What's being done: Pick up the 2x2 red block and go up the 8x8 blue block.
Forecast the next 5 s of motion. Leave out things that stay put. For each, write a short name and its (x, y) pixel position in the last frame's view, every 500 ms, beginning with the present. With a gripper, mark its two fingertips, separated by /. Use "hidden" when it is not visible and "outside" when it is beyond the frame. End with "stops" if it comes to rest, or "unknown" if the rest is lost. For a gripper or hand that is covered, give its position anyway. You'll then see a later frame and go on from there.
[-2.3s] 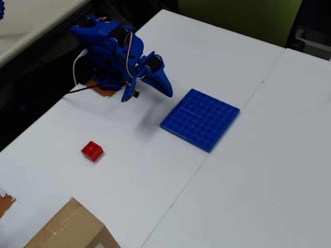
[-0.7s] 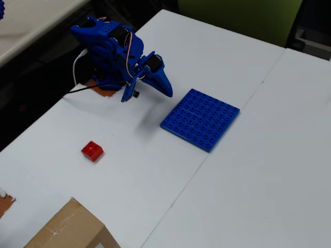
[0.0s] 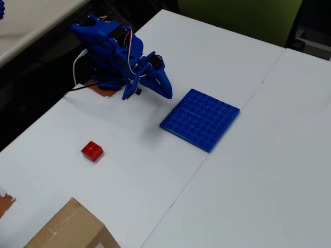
gripper: (170, 100)/(170, 100) (168, 92)/(168, 92) (150, 99)/(152, 98) (123, 118)/(125, 116) (102, 133)/(108, 128) (94, 139)/(103, 131) (89, 149)/(102, 135) (85, 156)/(99, 141) (84, 156)/(99, 141) (88, 157)/(100, 144) (89, 157)/(100, 145)

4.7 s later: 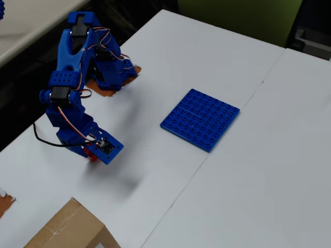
red 2x2 block: (93, 151) (93, 151) (93, 152) (98, 146) (117, 127) (145, 112) (168, 99) (186, 93) (195, 92) stops
gripper: (88, 157)/(100, 145) (89, 158)/(102, 144) (88, 158)/(97, 149) (94, 153)/(102, 143) (115, 133)/(121, 123) (149, 115)/(150, 107) (176, 101)/(172, 95) (195, 94)/(187, 89) (203, 94)/(193, 90) (202, 92)/(192, 88) (204, 91)/(194, 88)

